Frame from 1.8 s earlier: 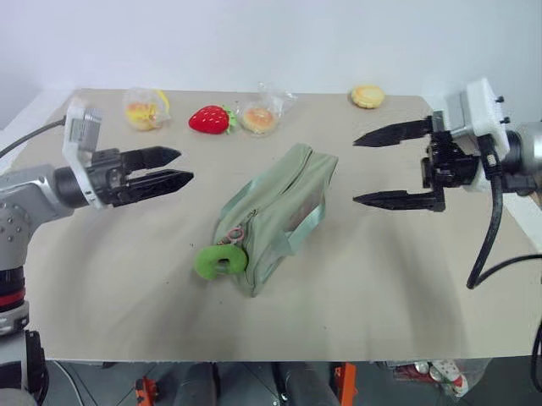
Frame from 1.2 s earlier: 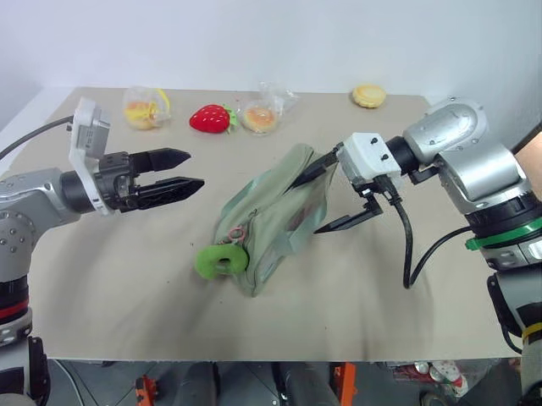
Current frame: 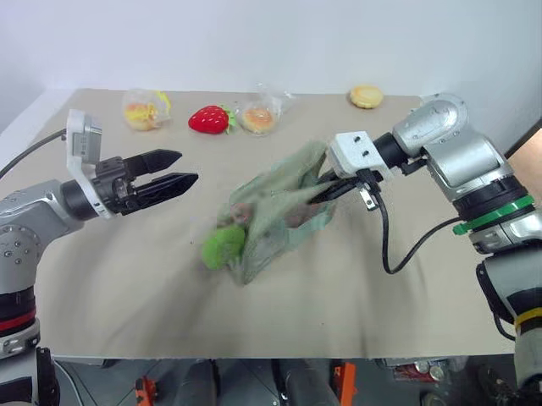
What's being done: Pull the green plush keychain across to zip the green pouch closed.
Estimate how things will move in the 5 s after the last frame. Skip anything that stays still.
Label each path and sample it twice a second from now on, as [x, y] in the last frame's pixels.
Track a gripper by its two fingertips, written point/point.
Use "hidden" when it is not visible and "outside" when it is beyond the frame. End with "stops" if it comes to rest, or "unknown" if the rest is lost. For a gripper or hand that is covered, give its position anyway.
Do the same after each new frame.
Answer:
green plush keychain: [224, 245] [206, 203] [203, 190] [199, 178] [198, 181] [197, 182] [198, 182] [197, 180] [197, 179] [199, 178] [207, 136]
left gripper: [182, 154]/[199, 176] [178, 157]/[195, 177] [174, 158]/[191, 177] [169, 159]/[187, 177] [157, 185]/[172, 201] [177, 180]/[188, 206] [189, 174]/[199, 204] [165, 183]/[183, 199] [178, 174]/[194, 187] [192, 178]/[199, 185] [203, 130]/[205, 137]
right gripper: [310, 188]/[307, 203] [293, 179]/[291, 194] [284, 177]/[282, 202] [275, 174]/[273, 211] [333, 175]/[340, 217] [357, 185]/[360, 226] [351, 193]/[350, 225] [346, 201]/[343, 212] stops

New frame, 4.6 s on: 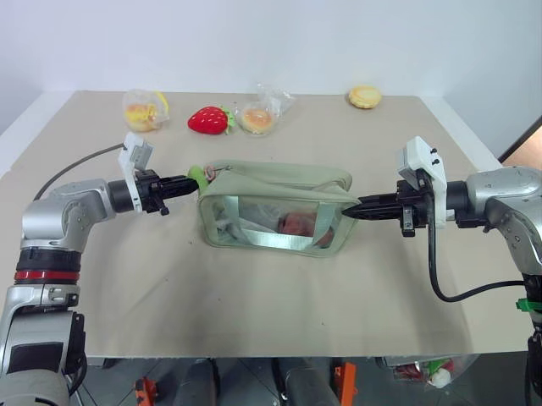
green plush keychain: [199, 178] [209, 126] [268, 142] [289, 153] [224, 216] [220, 215] [220, 215] [225, 212] [227, 205] [235, 202] [239, 204]
left gripper: [195, 180]/[199, 185] [205, 118]/[207, 124] [268, 130]/[267, 138] [292, 131]/[286, 151] [235, 107]/[242, 157] [175, 174]/[185, 207] [190, 188]/[197, 221] [200, 200]/[201, 211] [202, 196]/[203, 200] [209, 194]/[211, 197] [213, 194]/[215, 197]
right gripper: [345, 206]/[341, 212] [345, 203]/[341, 209] [345, 204]/[341, 210] [343, 203]/[340, 210] [339, 199]/[335, 206] [335, 199]/[332, 206] [335, 200]/[332, 206] [335, 201]/[332, 208] [338, 203]/[335, 210] [348, 174]/[339, 205] [354, 123]/[351, 162]

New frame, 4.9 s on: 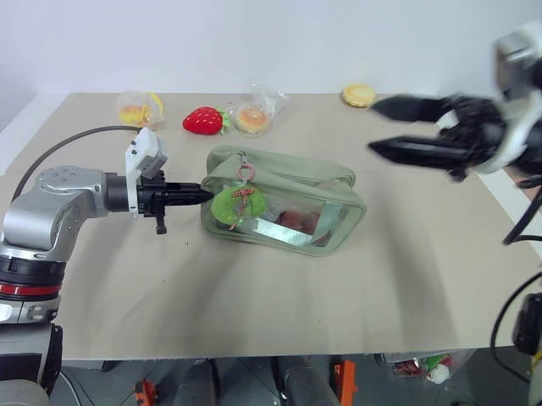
green zippered pouch: [281, 201] [283, 201] [282, 198] [283, 198] [283, 198] [285, 198] [288, 203] [291, 206] [293, 203] [291, 198] [285, 203]
green plush keychain: [239, 204] [241, 205] [243, 199] [243, 199] [244, 198] [245, 193] [255, 170] [289, 164] [358, 146] [402, 159] [378, 217]
left gripper: [213, 194]/[214, 196] [215, 195]/[216, 198] [214, 196]/[216, 199] [215, 196]/[217, 199] [215, 196]/[217, 200] [216, 200]/[218, 203] [217, 201]/[218, 204] [219, 201]/[221, 204] [221, 201]/[223, 204] [221, 204]/[222, 207] [215, 210]/[217, 212]
right gripper: [370, 107]/[368, 145] [290, 190]/[287, 228] [280, 179]/[270, 218] [270, 174]/[263, 218] [261, 183]/[256, 223] [258, 173]/[255, 193] [270, 147]/[266, 163] [300, 135]/[296, 150] [361, 120]/[361, 131] [404, 140]/[406, 148] [386, 204]/[387, 211]

